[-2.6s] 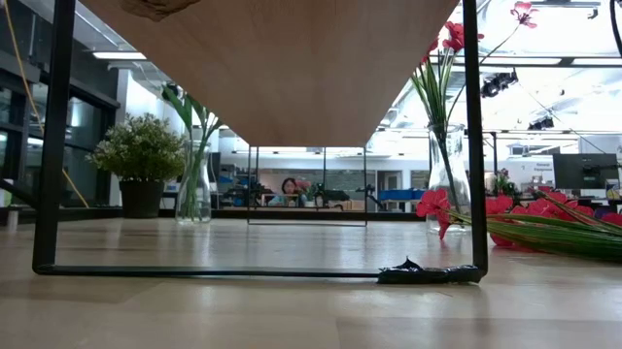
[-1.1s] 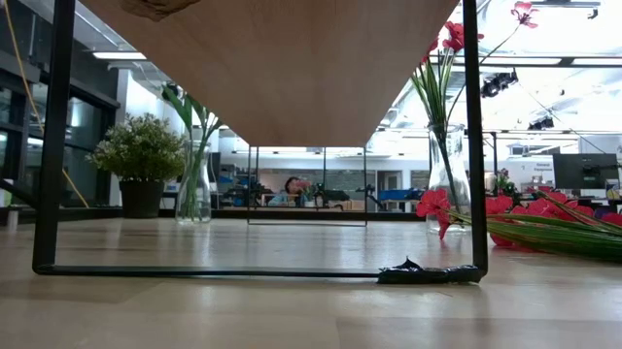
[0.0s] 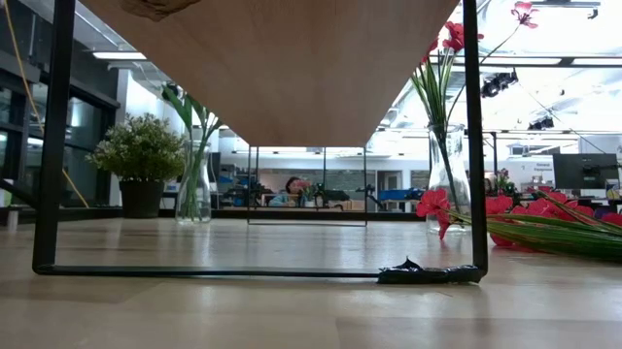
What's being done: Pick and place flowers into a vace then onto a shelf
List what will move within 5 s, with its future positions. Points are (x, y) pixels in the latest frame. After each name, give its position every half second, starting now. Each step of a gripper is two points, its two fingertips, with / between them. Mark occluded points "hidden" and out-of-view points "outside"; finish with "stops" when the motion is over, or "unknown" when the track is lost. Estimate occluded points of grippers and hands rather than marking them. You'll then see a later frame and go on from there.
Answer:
purple flower stem: (612, 217) (612, 217) (612, 217) (612, 217) (612, 217) (612, 216) (612, 214) (609, 201) (599, 178) (594, 168) (591, 163)

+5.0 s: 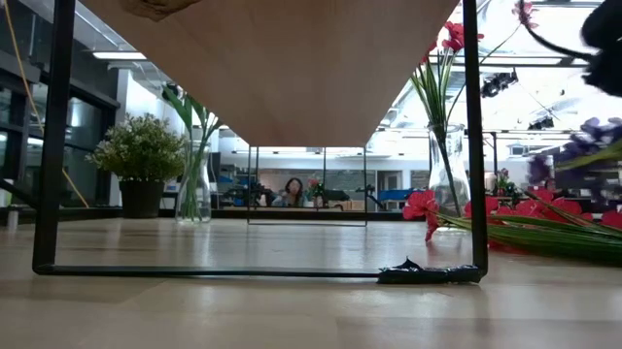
purple flower stem: (591, 163) (589, 122) (577, 23) hidden hidden hidden hidden (492, 15) (490, 25) (495, 26) (496, 27)
robot's right gripper: outside outside outside outside outside outside outside outside outside outside (502, 10)/(502, 10)

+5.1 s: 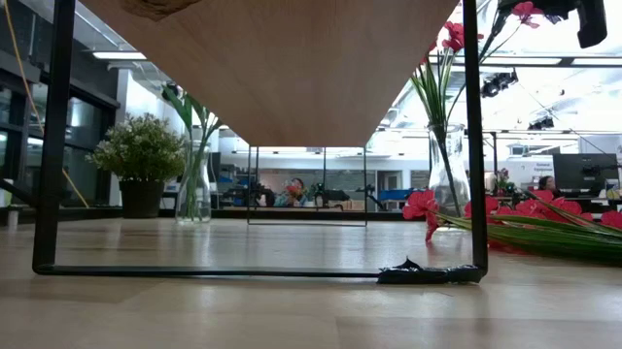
purple flower stem: (496, 27) (490, 29) (488, 29) (488, 29) (485, 33) (479, 34) (473, 35) (469, 45) (467, 37) (467, 47) (467, 54)
robot's right gripper: (501, 10)/(501, 10) (492, 20)/(492, 20) (490, 17)/(490, 17) (494, 16)/(494, 16) (490, 26)/(490, 26) (475, 54)/(475, 54) (474, 22)/(474, 22) (469, 39)/(469, 39) (467, 24)/(467, 24) (468, 40)/(468, 40) (464, 53)/(464, 53)

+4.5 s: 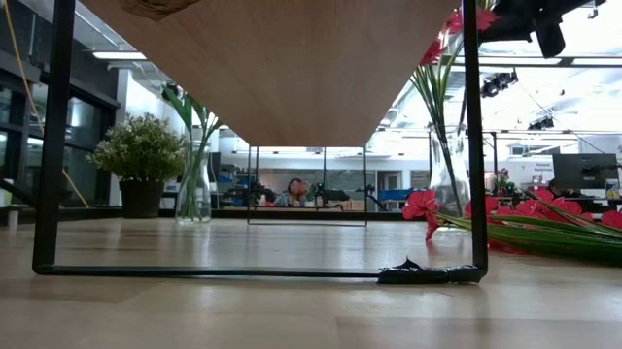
purple flower stem: (467, 47) (467, 54) (466, 61) (466, 63) (466, 65) (468, 76) (471, 89) (472, 97) stops
robot's right gripper: (468, 40)/(468, 40) (464, 53)/(464, 53) (459, 59)/(459, 59) (459, 59)/(460, 60) (462, 66)/(464, 68) (466, 72)/(470, 79) (480, 70)/(482, 78) (497, 56)/(498, 67) (527, 34)/(524, 48) outside outside

